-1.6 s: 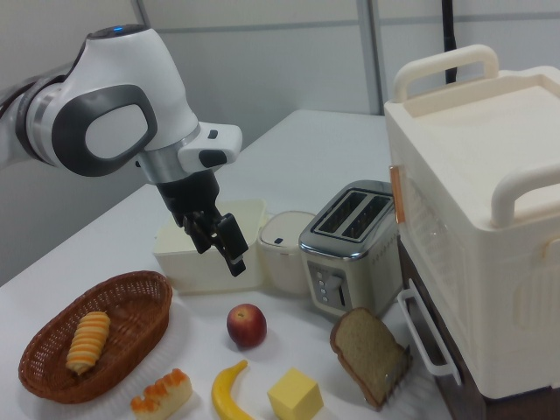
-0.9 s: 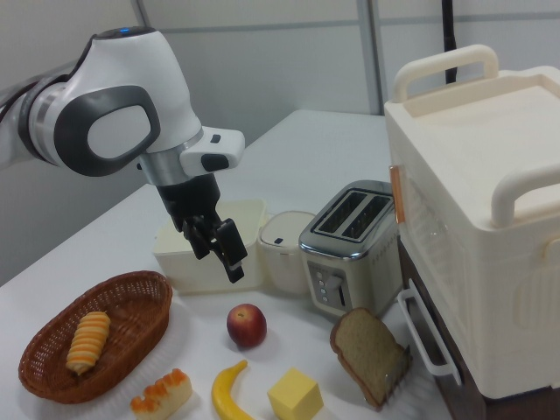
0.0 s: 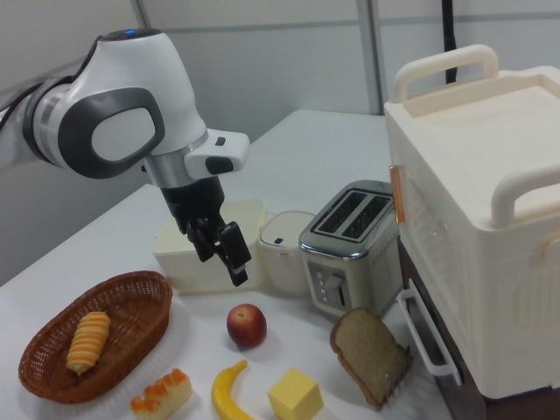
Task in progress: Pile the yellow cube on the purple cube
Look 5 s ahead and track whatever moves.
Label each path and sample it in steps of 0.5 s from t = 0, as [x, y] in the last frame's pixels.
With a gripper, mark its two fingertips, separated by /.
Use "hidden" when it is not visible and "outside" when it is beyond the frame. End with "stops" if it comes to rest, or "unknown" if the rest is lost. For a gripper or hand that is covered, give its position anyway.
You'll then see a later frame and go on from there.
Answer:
gripper: [241, 282]/[210, 260] [249, 289]/[218, 266] [263, 315]/[233, 289] [279, 348]/[251, 317] [303, 368]/[273, 340] [315, 384]/[284, 359] [315, 400]/[283, 377] [312, 401]/[281, 378] [314, 393]/[282, 371] [314, 395]/[282, 372] [310, 398]/[278, 377]

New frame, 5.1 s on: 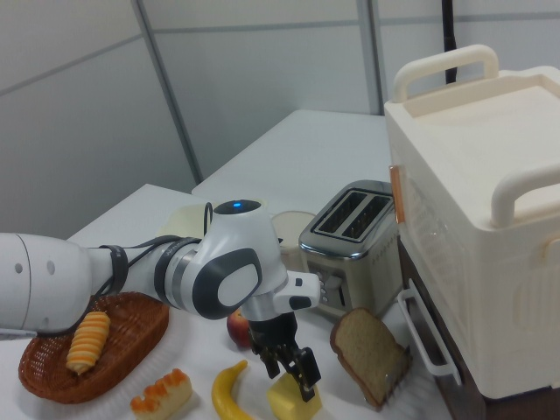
yellow cube: [294, 398] [295, 394] [312, 397] [342, 405] [362, 412] [375, 417] [379, 418] [378, 418] [381, 418] [384, 418] [388, 418]
gripper: [309, 398]/[277, 377] [304, 400]/[285, 387] [321, 372]/[303, 357] [347, 393]/[331, 367] outside/[377, 402] outside/[381, 413] outside/[380, 417] outside/[376, 417] outside/[378, 418] outside outside

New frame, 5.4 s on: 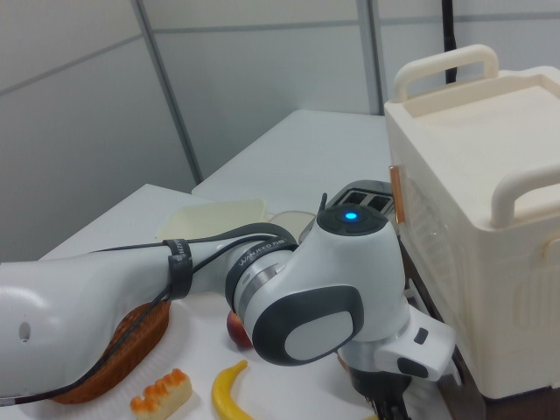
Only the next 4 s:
gripper: outside outside/[384, 418] outside/[384, 414] [390, 391]/[362, 343] [300, 292]/[271, 265] [246, 261]/[220, 240] [262, 264]/[230, 238] [256, 263]/[225, 237] [259, 264]/[226, 239]

